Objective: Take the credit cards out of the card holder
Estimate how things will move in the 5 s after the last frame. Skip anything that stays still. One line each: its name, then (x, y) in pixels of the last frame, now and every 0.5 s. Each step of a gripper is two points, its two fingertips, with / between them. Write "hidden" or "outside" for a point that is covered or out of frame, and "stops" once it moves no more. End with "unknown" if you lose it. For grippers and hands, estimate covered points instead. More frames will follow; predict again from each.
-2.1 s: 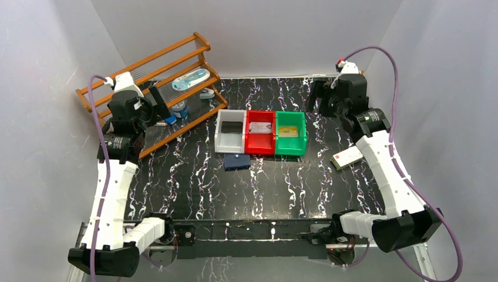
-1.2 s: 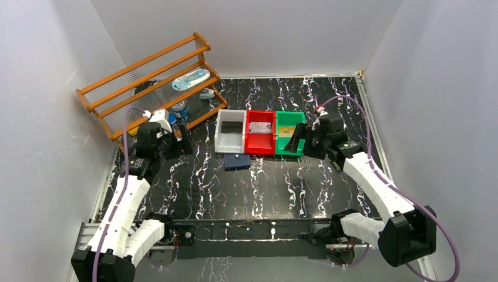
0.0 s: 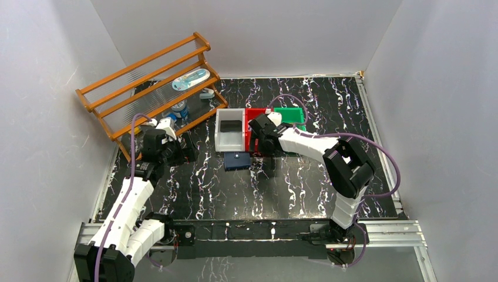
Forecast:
blue card holder: (237, 161) (237, 161) (237, 161) (237, 161) (241, 173) (245, 186) (245, 187) stops
robot's right gripper: (255, 149)/(274, 152) (248, 156)/(267, 158) (242, 159)/(260, 161) (241, 159)/(254, 160) (247, 182)/(260, 183) (240, 170)/(259, 167) (241, 181)/(256, 175) (243, 185)/(259, 187) (242, 177)/(258, 174) (248, 188)/(257, 187) (235, 185)/(255, 187)

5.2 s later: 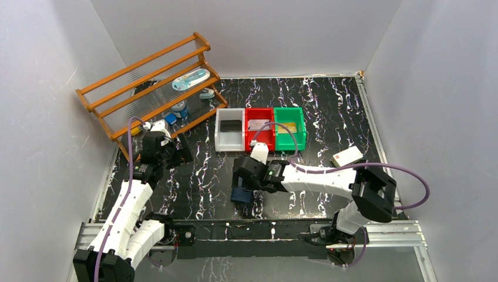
robot's left gripper: (170, 159)/(192, 152) (170, 160)/(192, 153) (171, 160)/(193, 153) (197, 164)/(215, 164) (221, 183)/(236, 185) (231, 186)/(235, 187) stops
robot's right gripper: (235, 182)/(256, 184) (241, 187)/(257, 187) (243, 187)/(251, 187) (242, 186)/(249, 188) (241, 187)/(247, 189) (243, 187)/(248, 189) (250, 188)/(254, 191) (250, 184)/(262, 190) (243, 182)/(257, 186) (243, 188)/(253, 191) (249, 188)/(254, 190)

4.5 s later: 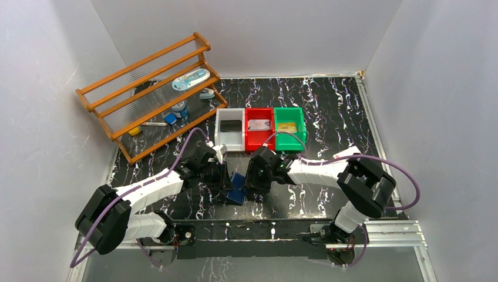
blue card holder: (238, 189) (237, 189) (236, 189) (243, 183) (250, 179) (245, 179) (237, 178) (241, 178) (245, 180) stops
robot's left gripper: (230, 187)/(232, 187) (229, 187)/(232, 187) (228, 187)/(231, 187) (219, 182)/(234, 183) (199, 167)/(221, 168) (184, 167)/(208, 165) (198, 170)/(220, 170) (222, 179)/(240, 180) (238, 177)/(249, 178) (253, 182)/(258, 182) (252, 185)/(261, 186)
robot's right gripper: (242, 188)/(253, 191) (249, 187)/(255, 190) (247, 191)/(248, 192) (251, 184)/(251, 184) (258, 174)/(258, 174) (234, 173)/(234, 173) (257, 176)/(257, 176) (262, 178)/(262, 178) (265, 181)/(265, 181) (264, 174)/(268, 175) (260, 165)/(265, 167)

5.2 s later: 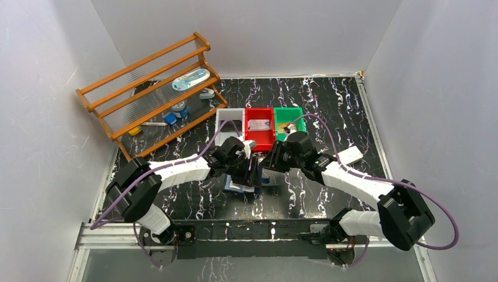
robot's left gripper: (252, 185)/(261, 186) (248, 187)/(257, 188) (235, 178)/(249, 180) (229, 178)/(244, 181) (233, 178)/(247, 182) (236, 172)/(252, 176) (236, 173)/(253, 177) (236, 174)/(252, 178) (237, 175)/(252, 179) (249, 180)/(259, 183) (254, 187)/(262, 190)
robot's right gripper: (259, 164)/(264, 166) (253, 170)/(255, 171) (255, 174)/(257, 175) (255, 174)/(257, 175) (255, 175)/(258, 176) (255, 175)/(258, 176) (255, 175)/(258, 176) (256, 176)/(258, 177) (256, 176)/(258, 177) (256, 176)/(258, 177) (261, 166)/(265, 167)

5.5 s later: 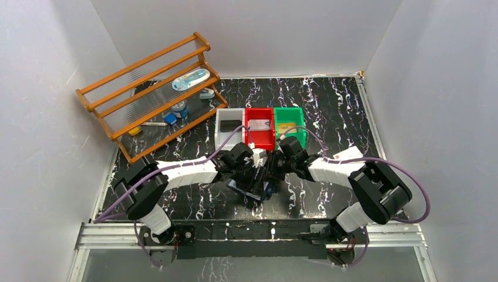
robot's left gripper: (255, 192)/(264, 196) (240, 176)/(255, 182) (237, 175)/(247, 179) (236, 185)/(244, 187) (236, 188)/(244, 189) (236, 188)/(244, 188) (237, 188)/(244, 189) (241, 183)/(249, 185) (243, 186)/(248, 187) stops
robot's right gripper: (256, 177)/(259, 178) (260, 184)/(263, 185) (260, 184)/(263, 185) (260, 182)/(264, 183) (257, 175)/(261, 176) (252, 182)/(256, 183) (253, 185)/(256, 186) stops

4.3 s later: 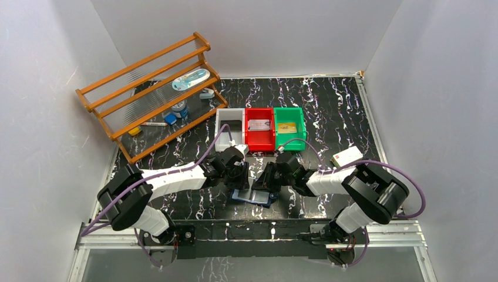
black credit card: (246, 190) (246, 188) (249, 187) (252, 187) (254, 188) (254, 188) (253, 188) (256, 189) (257, 189) (258, 188) (260, 185)
robot's right gripper: (252, 186)/(254, 187) (253, 186)/(254, 187) (253, 185)/(255, 186) (258, 183)/(259, 183) (259, 184)/(260, 185) (259, 184)/(260, 185) (257, 186)/(258, 187) (262, 187)/(262, 187) (260, 186)/(261, 188) (260, 187)/(260, 187) (265, 185)/(265, 185)

